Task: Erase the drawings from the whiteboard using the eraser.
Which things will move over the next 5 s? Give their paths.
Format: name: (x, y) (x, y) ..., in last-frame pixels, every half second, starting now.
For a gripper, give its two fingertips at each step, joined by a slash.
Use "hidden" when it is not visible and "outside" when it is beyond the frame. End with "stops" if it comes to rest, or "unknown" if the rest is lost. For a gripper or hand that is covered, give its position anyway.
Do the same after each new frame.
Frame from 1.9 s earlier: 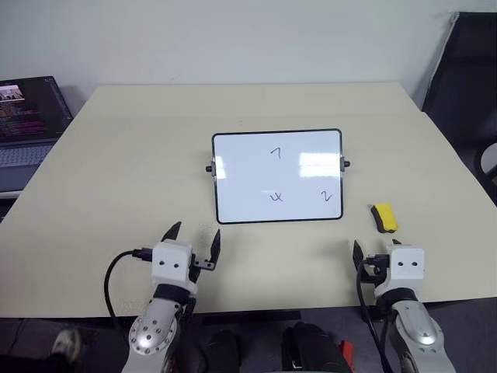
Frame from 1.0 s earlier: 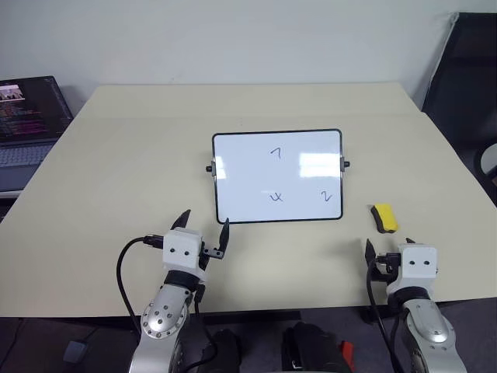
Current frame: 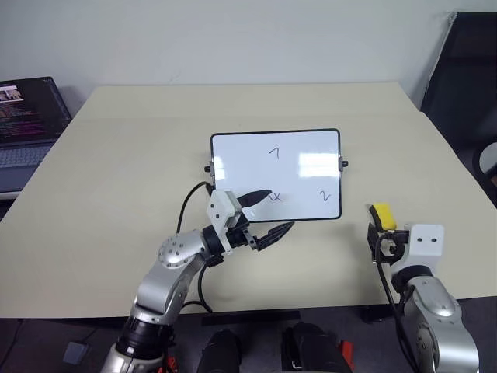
yellow and black eraser: (384, 218) (384, 218) (384, 218) (383, 216) (375, 198) (347, 189) (336, 189) (339, 193) (341, 196) (342, 203) (337, 201)
left gripper: (272, 191)/(294, 221) (296, 213)/(309, 250) (297, 215)/(310, 253) (295, 216)/(308, 253) (275, 197)/(294, 227) (270, 192)/(289, 221) (271, 190)/(288, 219) (271, 188)/(289, 217) (271, 187)/(290, 215) (270, 186)/(289, 214) (264, 181)/(285, 207)
right gripper: (370, 223)/(405, 225) (367, 215)/(401, 216) (369, 215)/(399, 215) (371, 209)/(392, 209) (365, 193)/(384, 194) (336, 185)/(355, 185) (325, 187)/(343, 186) (327, 190)/(346, 189) (330, 194)/(348, 193) (330, 201)/(349, 199) (326, 199)/(344, 197)

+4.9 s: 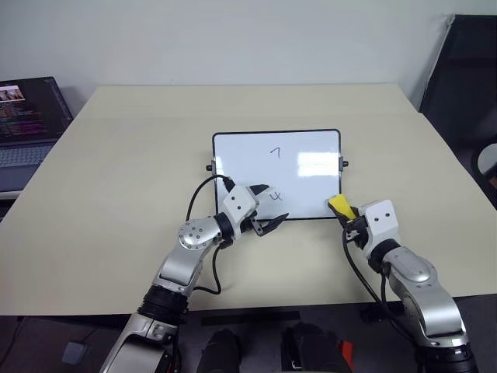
yellow and black eraser: (342, 209) (323, 178) (300, 152) (281, 145) (280, 146) (286, 144) (280, 155) (290, 158) (299, 170) (301, 186) (286, 195)
left gripper: (269, 186)/(289, 213) (250, 167)/(274, 191) (242, 157)/(267, 180) (243, 155)/(268, 179) (243, 155)/(268, 179) (244, 155)/(268, 179) (241, 152)/(266, 175) (241, 151)/(265, 174) (244, 158)/(268, 182) (248, 180)/(271, 204) (247, 197)/(270, 221)
right gripper: (331, 207)/(349, 205) (311, 176)/(330, 174) (289, 151)/(308, 148) (271, 145)/(289, 140) (270, 147)/(288, 142) (276, 145)/(294, 140) (269, 156)/(287, 150) (279, 160)/(297, 153) (287, 170)/(306, 165) (287, 186)/(307, 181) (274, 197)/(291, 189)

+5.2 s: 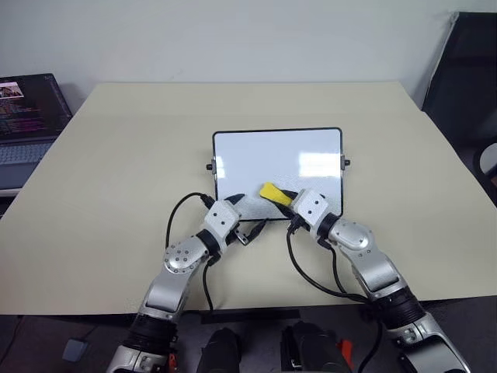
yellow and black eraser: (276, 196) (285, 200) (304, 207) (307, 204) (312, 206) (317, 207) (351, 192) (385, 213) (388, 215) stops
left gripper: (245, 194)/(267, 218) (241, 189)/(265, 211) (245, 188)/(269, 211) (248, 187)/(271, 210) (249, 186)/(272, 209) (251, 185)/(274, 207) (283, 197)/(303, 227) (301, 213)/(312, 251) (304, 220)/(312, 259) stops
right gripper: (266, 199)/(280, 190) (277, 204)/(290, 194) (297, 212)/(308, 202) (299, 209)/(312, 199) (305, 210)/(318, 200) (310, 211)/(322, 201) (338, 191)/(357, 187) (373, 211)/(392, 208) (377, 213)/(395, 210) (377, 212)/(395, 210) (377, 221)/(407, 215)

